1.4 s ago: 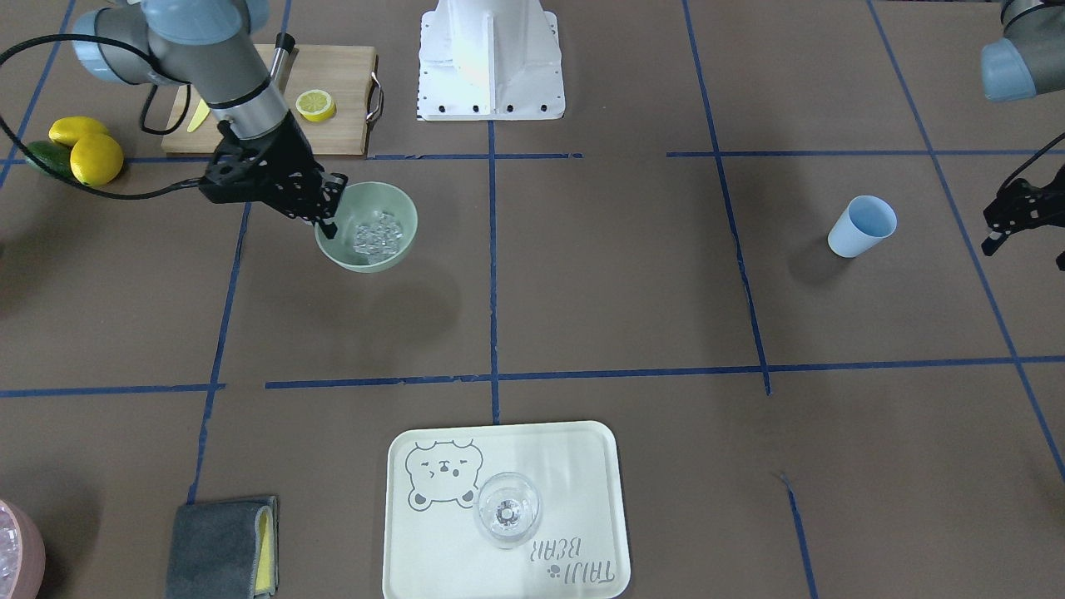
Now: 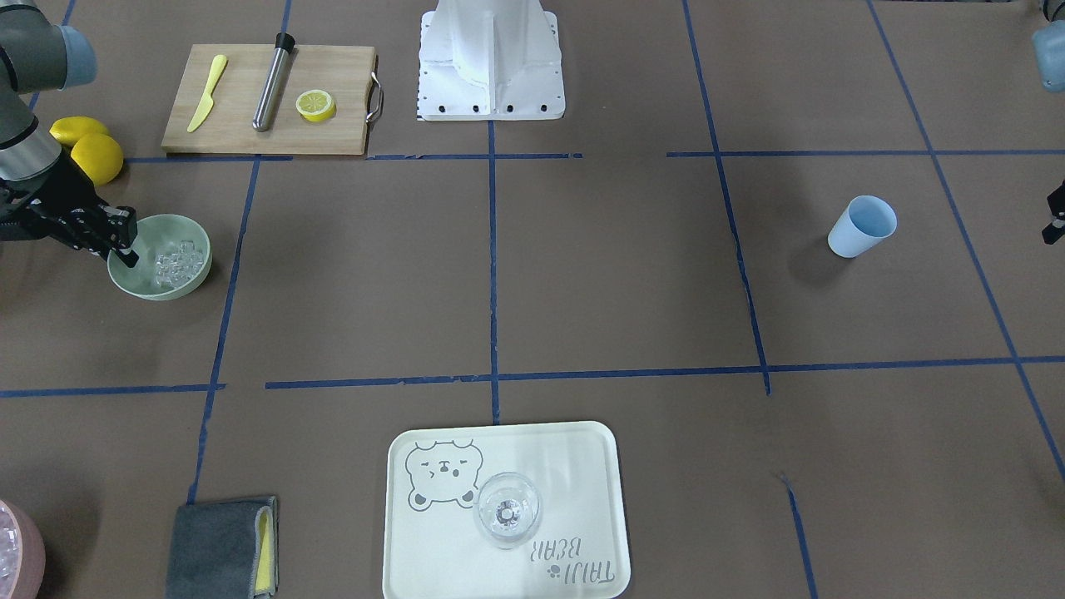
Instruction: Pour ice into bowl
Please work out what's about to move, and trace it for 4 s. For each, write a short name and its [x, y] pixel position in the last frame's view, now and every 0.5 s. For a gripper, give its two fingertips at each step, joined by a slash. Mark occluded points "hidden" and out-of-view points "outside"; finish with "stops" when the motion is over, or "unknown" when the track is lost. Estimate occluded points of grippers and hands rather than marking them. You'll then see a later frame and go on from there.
robot's left gripper: outside/[1050, 240] outside/[1052, 238] outside/[1062, 226] outside outside stops
robot's right gripper: [130, 263]/[124, 263] [123, 253]/[75, 255] [2, 246]/outside outside outside outside outside outside outside

